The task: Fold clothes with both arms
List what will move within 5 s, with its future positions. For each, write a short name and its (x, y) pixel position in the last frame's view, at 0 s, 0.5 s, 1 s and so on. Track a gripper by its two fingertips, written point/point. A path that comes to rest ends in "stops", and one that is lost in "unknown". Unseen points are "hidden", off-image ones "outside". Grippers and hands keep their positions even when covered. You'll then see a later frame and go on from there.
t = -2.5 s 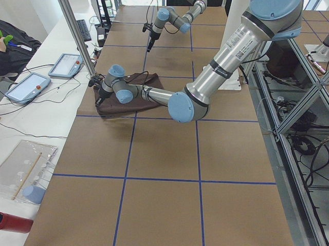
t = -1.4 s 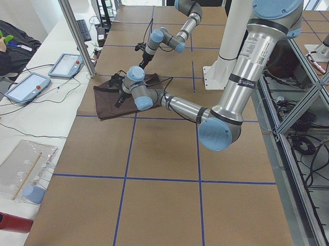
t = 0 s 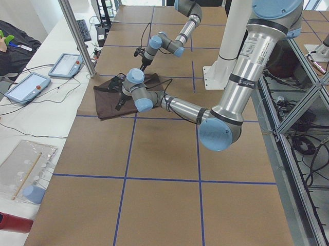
dark brown shirt: (129, 95) (129, 95) (134, 90) (139, 85) (148, 78) (153, 74) (155, 74) stops
robot's left gripper: (118, 109)/(125, 98) (118, 109)/(125, 99) (118, 109)/(125, 99) (119, 107)/(126, 97) (126, 104)/(132, 94) (137, 100)/(142, 89) (144, 101)/(148, 90) (149, 99)/(153, 88) stops
robot's right gripper: (140, 75)/(142, 73) (141, 75)/(142, 73) (141, 74)/(141, 74) (150, 67)/(150, 67) (166, 62)/(166, 62) (174, 58)/(175, 58) (178, 58)/(178, 55) (184, 65)/(182, 58) (183, 65)/(181, 62) (184, 65)/(183, 63) (182, 63)/(182, 63)

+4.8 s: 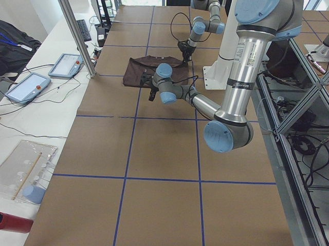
robot's left gripper: (150, 99)/(153, 88) (150, 99)/(153, 88) (150, 99)/(153, 88) (150, 99)/(153, 88) (153, 96)/(156, 84) (171, 88)/(171, 77) (181, 87)/(180, 81) (185, 88)/(184, 82) stops
robot's right gripper: (183, 64)/(183, 64) (181, 62)/(181, 62) (185, 61)/(185, 61) (187, 62)/(187, 61) (184, 56)/(184, 52) (182, 49)/(182, 47) stops

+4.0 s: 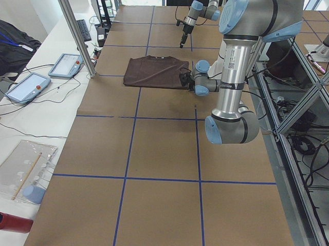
robot's left gripper: (188, 89)/(186, 83) (187, 86)/(185, 80) (187, 88)/(185, 82) (186, 87)/(185, 82) (185, 84)/(185, 84) stops
robot's right gripper: (181, 49)/(181, 46) (181, 48)/(181, 46) (180, 48)/(181, 46) (180, 48)/(180, 46) (178, 50)/(180, 47) (178, 57)/(182, 54) (181, 62)/(185, 58) (181, 64)/(184, 60) stops

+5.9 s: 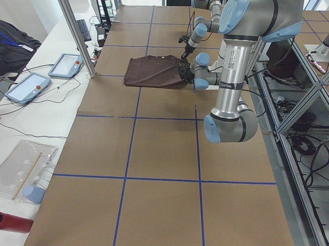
dark brown shirt: (157, 72) (167, 71) (168, 73) (169, 76) (168, 77) (167, 78) stops
robot's left gripper: (185, 80)/(185, 80) (193, 64)/(193, 63) (196, 62)/(196, 61) (188, 67)/(188, 67) (178, 70)/(178, 70) (167, 77)/(167, 77) (160, 81)/(160, 81) (156, 84)/(156, 84) (155, 88)/(155, 84) (154, 90)/(155, 80) (154, 90)/(155, 80)
robot's right gripper: (182, 62)/(182, 62) (186, 54)/(186, 54) (192, 50)/(193, 50) (183, 54)/(183, 54) (173, 58)/(173, 57) (168, 62)/(168, 62) (163, 65)/(163, 64) (160, 63)/(160, 63) (158, 65)/(161, 61) (161, 66)/(164, 60) (167, 70)/(168, 63)

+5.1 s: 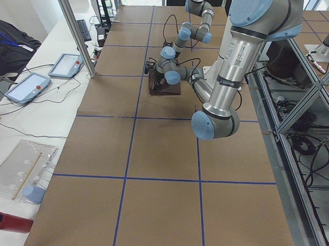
robot's left gripper: (154, 90)/(155, 80) (154, 90)/(155, 80) (154, 90)/(155, 80) (154, 90)/(155, 80) (155, 90)/(156, 80) (161, 90)/(162, 80) (170, 90)/(171, 81) (168, 92)/(169, 83) (158, 91)/(159, 83) (143, 92)/(143, 84) (138, 92)/(140, 83)
robot's right gripper: (168, 70)/(169, 63) (170, 72)/(169, 64) (167, 71)/(166, 63) (157, 66)/(157, 58) (140, 61)/(142, 54) (136, 58)/(139, 51) (138, 58)/(140, 51) (139, 58)/(141, 51) (139, 58)/(141, 51) (140, 58)/(142, 51) (148, 63)/(149, 56)

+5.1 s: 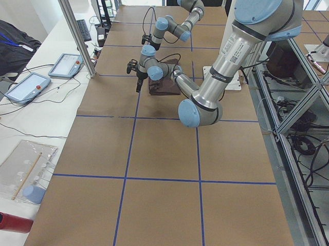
robot's left gripper: (138, 92)/(140, 83) (138, 93)/(140, 84) (138, 94)/(140, 84) (138, 94)/(140, 85) (138, 95)/(141, 85) (138, 94)/(141, 85) (139, 92)/(142, 83) (148, 88)/(149, 78) (155, 86)/(155, 77) (162, 87)/(162, 79) (163, 89)/(163, 81)
robot's right gripper: (149, 64)/(151, 57) (160, 69)/(160, 62) (167, 71)/(167, 63) (167, 72)/(166, 63) (163, 70)/(162, 61) (150, 63)/(150, 54) (143, 62)/(144, 55) stops

